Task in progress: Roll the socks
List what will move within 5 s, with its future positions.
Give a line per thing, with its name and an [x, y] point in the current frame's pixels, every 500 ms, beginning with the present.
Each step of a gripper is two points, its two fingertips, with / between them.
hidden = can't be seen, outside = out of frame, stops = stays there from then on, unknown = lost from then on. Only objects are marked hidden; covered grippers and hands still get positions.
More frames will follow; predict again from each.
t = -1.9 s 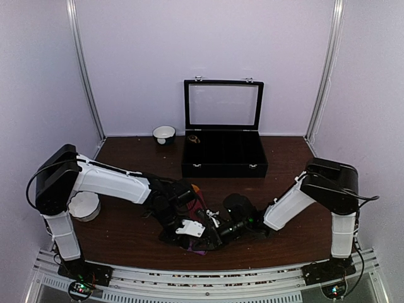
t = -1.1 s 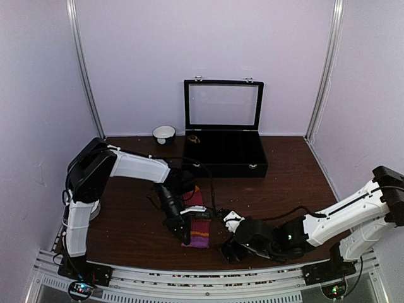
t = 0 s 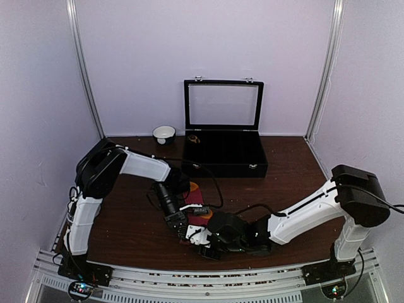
robot's left gripper: [186, 241]/[186, 241] [185, 241]/[185, 241] [178, 206]/[175, 226] [173, 204]/[170, 229] [191, 236]/[183, 250] [194, 242]/[189, 251] [193, 245]/[193, 246] [186, 241]/[185, 242] [190, 242]/[190, 242] stops
robot's right gripper: [190, 248]/[193, 236] [195, 245]/[195, 244] [196, 246]/[196, 246] [195, 249]/[195, 249] [198, 249]/[199, 249] [199, 248]/[199, 248] [203, 245]/[206, 244] [217, 254]/[231, 238] [230, 250]/[248, 230] [193, 259]/[196, 244] [196, 249]/[198, 239]

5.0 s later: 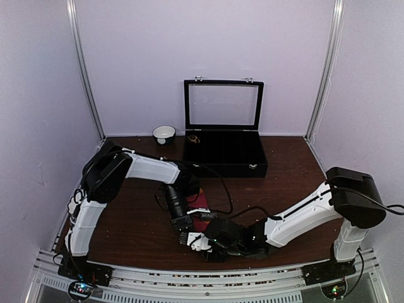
robot's left gripper: [190, 245]/[190, 245] [186, 225]/[183, 229] [182, 238]/[176, 247] [191, 238]/[185, 248] [192, 242]/[191, 243] [193, 242]/[192, 243] [186, 246]/[185, 247] [186, 245]/[186, 245] stops
robot's right gripper: [196, 249]/[198, 240] [195, 247]/[195, 245] [196, 246]/[197, 245] [197, 246]/[197, 245] [196, 247]/[199, 243] [206, 249]/[217, 235] [227, 237]/[249, 221] [231, 238]/[252, 218] [213, 249]/[229, 228] [191, 254]/[196, 237] [196, 248]/[198, 240]

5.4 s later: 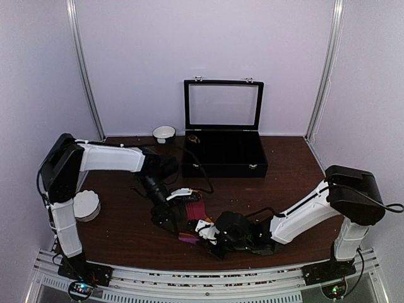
robot's left gripper: [183, 222]/[177, 235] [188, 217]/[182, 236] [191, 231]/[187, 242] [194, 237]/[193, 238] [188, 240]/[188, 240] [186, 240]/[186, 240] [186, 240]/[186, 240] [186, 239]/[186, 239] [181, 214]/[175, 229] [190, 226]/[181, 244] [192, 231]/[187, 242]
robot's right gripper: [198, 242]/[198, 241] [200, 240]/[200, 239] [199, 240]/[200, 239] [202, 241]/[207, 236] [216, 253]/[225, 241] [220, 240]/[241, 221] [194, 257]/[200, 241] [194, 245]/[196, 238] [194, 239]/[195, 237] stops

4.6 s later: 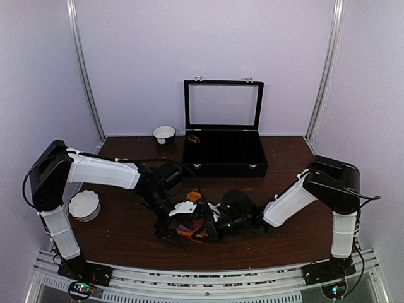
robot's left gripper: [191, 228]/[182, 246] [193, 231]/[189, 240] [193, 234]/[191, 236] [191, 238]/[191, 238] [191, 236]/[191, 237] [191, 235]/[191, 236] [188, 222]/[185, 228] [181, 201]/[176, 220] [184, 221]/[179, 236] [186, 225]/[185, 230] [188, 225]/[188, 228]
robot's right gripper: [194, 238]/[195, 237] [194, 237]/[195, 237] [200, 238]/[203, 237] [207, 263]/[211, 254] [195, 255]/[198, 244] [194, 244]/[197, 234] [194, 236]/[195, 233] [192, 232]/[193, 231] [191, 232]/[192, 232] [190, 232]/[194, 232] [211, 236]/[218, 235]

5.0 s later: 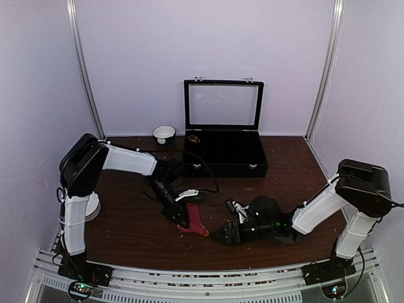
maroon sock with orange and purple trim: [192, 219] [189, 217] [189, 217] [188, 218] [190, 222] [191, 227] [185, 228] [186, 228] [188, 228] stops
robot's left gripper: [188, 225]/[188, 227] [185, 224]/[185, 225] [185, 224]/[185, 225] [185, 225]/[184, 226] [181, 209]/[178, 217] [176, 199]/[177, 213] [165, 178]/[168, 196] [178, 221]/[169, 243] [182, 230]/[178, 238] [186, 232]/[186, 233] [184, 230]/[183, 231]
robot's right gripper: [212, 236]/[220, 235] [214, 219]/[237, 204] [198, 236]/[202, 223] [188, 233]/[190, 225] [192, 234]/[192, 233] [187, 240]/[188, 240] [181, 239]/[182, 239] [185, 239]/[186, 239] [185, 238]/[185, 238] [198, 239]/[204, 238] [213, 252]/[219, 246]

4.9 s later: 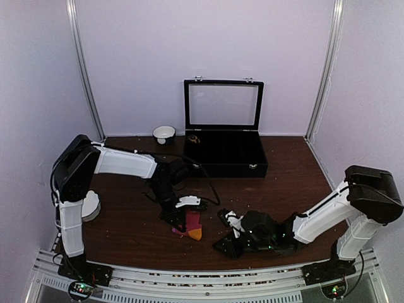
maroon sock with orange and purple trim: [190, 225] [186, 227] [182, 229] [180, 230] [177, 230] [172, 230] [173, 231] [173, 231] [173, 223] [174, 213] [175, 214]
robot's left gripper: [184, 230]/[183, 231] [181, 234]/[181, 235] [177, 239]/[177, 239] [177, 239]/[176, 240] [170, 212]/[162, 230] [164, 206]/[160, 229] [168, 206]/[162, 230] [169, 231]/[164, 242] [171, 232]/[170, 233] [169, 204]/[169, 204] [170, 207]/[169, 207]
robot's right gripper: [213, 247]/[219, 242] [191, 245]/[197, 233] [185, 242]/[188, 230] [183, 243]/[186, 233] [181, 243]/[182, 241] [178, 242]/[180, 241] [175, 242]/[177, 241] [176, 240]/[177, 241] [175, 234]/[181, 240] [200, 226]/[220, 221] [198, 218]/[214, 198]

